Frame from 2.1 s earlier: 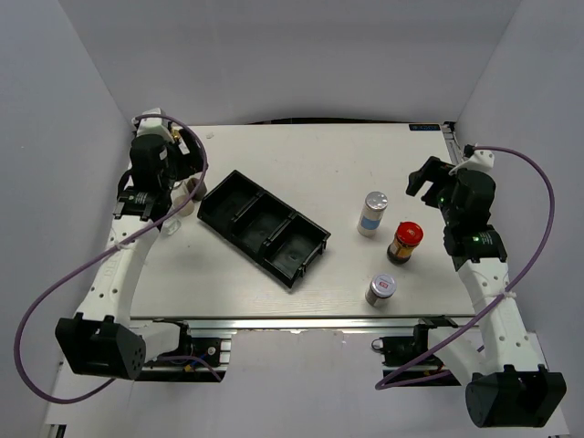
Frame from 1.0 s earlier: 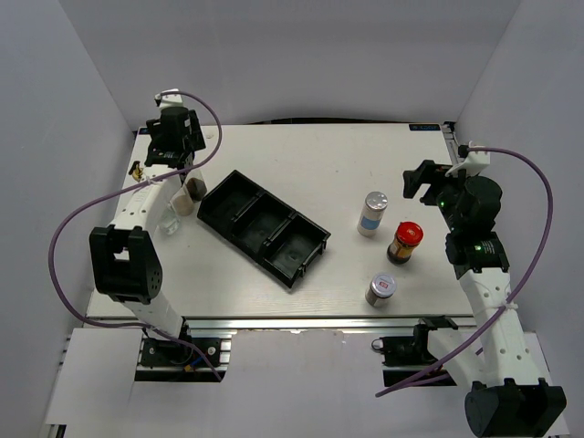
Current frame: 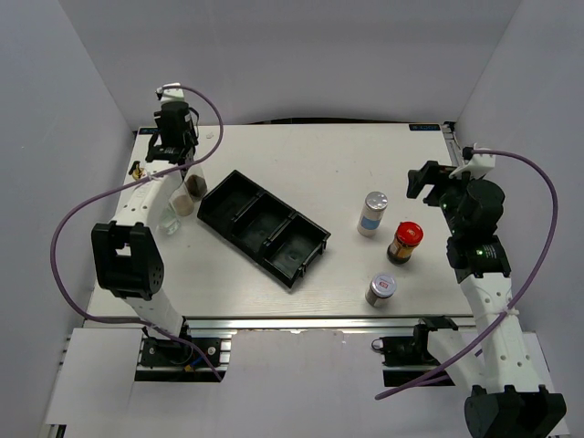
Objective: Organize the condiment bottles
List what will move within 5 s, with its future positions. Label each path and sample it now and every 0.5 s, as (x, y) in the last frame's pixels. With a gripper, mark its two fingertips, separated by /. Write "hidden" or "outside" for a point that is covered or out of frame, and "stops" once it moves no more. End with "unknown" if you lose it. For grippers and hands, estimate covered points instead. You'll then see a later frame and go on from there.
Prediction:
gold-spout glass bottle with dark sauce: (189, 170) (206, 144) (224, 151) (227, 163) (230, 168) (234, 173) stops
robot's left gripper: (172, 134)/(185, 132) (183, 94)/(198, 92) (203, 109)/(218, 108) (212, 134)/(226, 133) (216, 141)/(229, 141) (221, 150)/(234, 149) (221, 148)/(234, 147) (218, 149)/(237, 146) (207, 150)/(238, 145) (194, 139)/(227, 132) (150, 144)/(182, 129)
robot's right gripper: (411, 170)/(443, 173) (411, 171)/(443, 174) (411, 173)/(443, 176) (410, 173)/(441, 176) (410, 173)/(442, 176) (411, 173)/(443, 176) (411, 173)/(443, 176) (411, 174)/(443, 177) (411, 174)/(443, 178) (410, 175)/(442, 178) (403, 181)/(434, 184)

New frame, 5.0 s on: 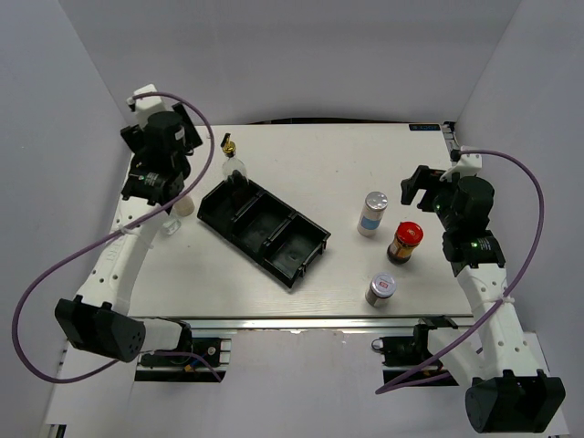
clear gold-spout glass bottle: (157, 204) (157, 204) (157, 204) (156, 206) (149, 215) (157, 201) (193, 193) (211, 191) (217, 193) stops
robot's left gripper: (150, 144)/(182, 129) (125, 170)/(155, 152) (126, 181)/(154, 166) (133, 179)/(146, 172) (129, 186)/(141, 179) (121, 176)/(133, 166) (159, 164)/(170, 155) (183, 166)/(194, 159) (193, 169)/(205, 162) (199, 168)/(211, 162) (196, 158)/(216, 149)

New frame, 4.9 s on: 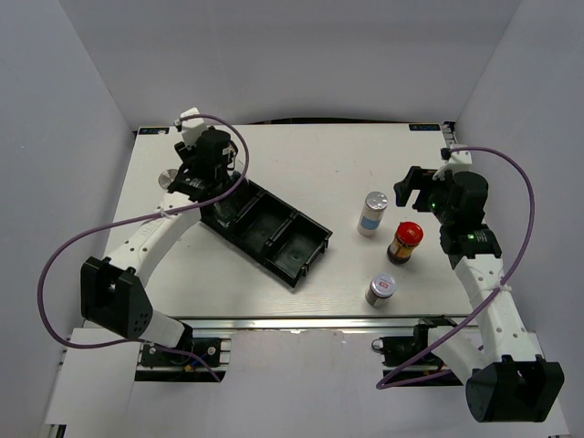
blue-label shaker with silver lid: (372, 214) (372, 214) (372, 214) (372, 214) (350, 193) (279, 191) (266, 201) stops
robot's left gripper: (197, 158)/(215, 149) (185, 151)/(216, 137) (132, 168)/(161, 145) (117, 207)/(138, 181) (118, 208)/(139, 182) (121, 206)/(141, 181) (125, 204)/(146, 179) (135, 202)/(156, 179) (145, 193)/(166, 172) (157, 190)/(177, 170) (165, 195)/(187, 180)
robot's right gripper: (396, 184)/(425, 186) (388, 187)/(417, 185) (367, 199)/(394, 194) (362, 205)/(387, 199) (347, 193)/(367, 186) (265, 185)/(281, 168) (256, 201)/(270, 185) (256, 206)/(273, 188) (261, 192)/(283, 173) (300, 187)/(326, 171) (315, 189)/(343, 175)

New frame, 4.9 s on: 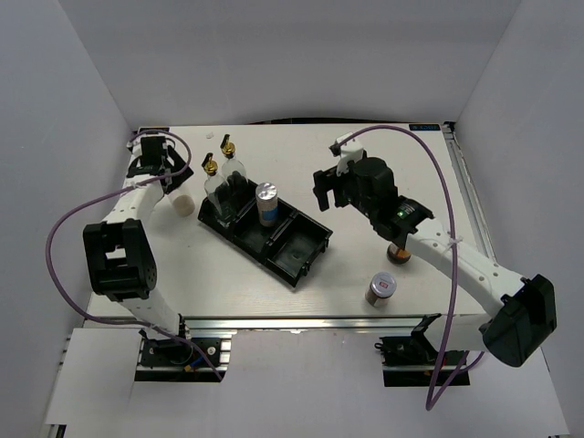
beige spice shaker with silver lid: (178, 193) (173, 198) (177, 220) (199, 232) (242, 227) (249, 215) (250, 220) stops
red-lid sauce jar: (404, 243) (404, 243) (404, 243) (404, 243) (404, 243) (404, 243) (404, 243) (404, 243) (404, 243) (404, 243) (383, 231)
robot's left gripper: (163, 193)/(186, 176) (160, 198)/(180, 184) (148, 206)/(172, 189) (181, 233)/(206, 221) (227, 220)/(253, 216) (235, 209)/(260, 206) (236, 215)/(261, 212) (232, 215)/(261, 212) (223, 198)/(254, 192) (192, 216)/(224, 205) (184, 220)/(216, 207)
robot's right gripper: (314, 189)/(341, 175) (320, 191)/(348, 178) (331, 198)/(360, 187) (335, 199)/(364, 188) (338, 197)/(368, 187) (345, 197)/(375, 188) (356, 204)/(387, 198) (378, 217)/(411, 216) (395, 217)/(428, 221) (394, 229)/(422, 235) (382, 224)/(406, 225)

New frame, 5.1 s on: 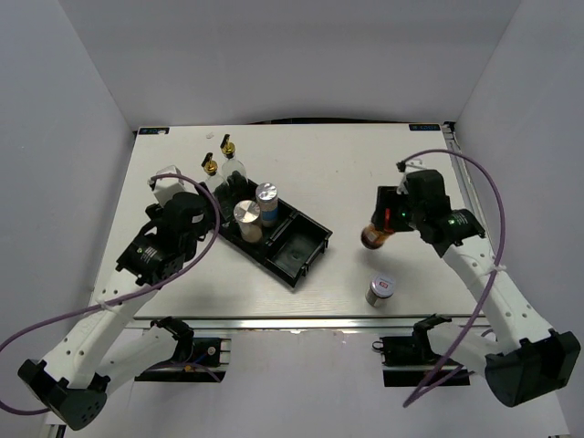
red-lid sauce jar: (380, 229) (311, 220) (305, 221) (303, 225) stops
robot's left gripper: (184, 219)/(215, 206) (185, 220)/(217, 207) (185, 220)/(217, 208) (187, 222)/(218, 211) (189, 211)/(222, 202) (222, 198)/(254, 193) (324, 227)/(352, 245) (365, 262)/(383, 288) (378, 272)/(393, 299) (376, 276)/(390, 300) (378, 274)/(389, 295)
robot's right gripper: (371, 218)/(396, 217) (297, 211)/(317, 199) (294, 216)/(314, 205) (288, 223)/(311, 209) (292, 208)/(317, 194) (381, 186)/(411, 192) (396, 198)/(426, 207) (395, 205)/(425, 211) (395, 206)/(426, 211) stops

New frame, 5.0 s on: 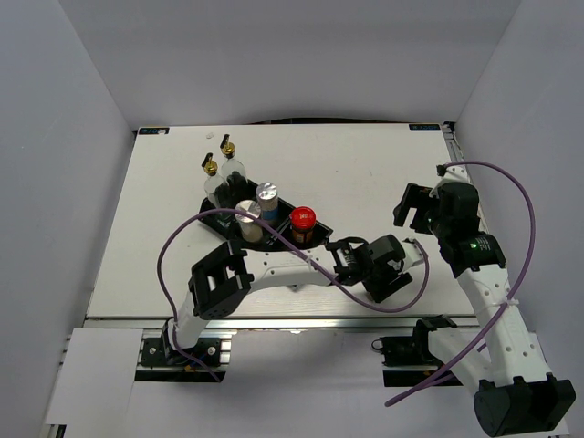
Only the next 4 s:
small white-lid jar: (381, 287) hidden hidden hidden hidden hidden (288, 251) stops
robot's left gripper: (377, 273)/(389, 294) (343, 232)/(362, 250) (282, 224)/(305, 232) (280, 227)/(303, 235) (280, 235)/(302, 242) (280, 239)/(301, 246) (279, 233)/(307, 241) (244, 179)/(278, 179) (131, 162)/(160, 142)

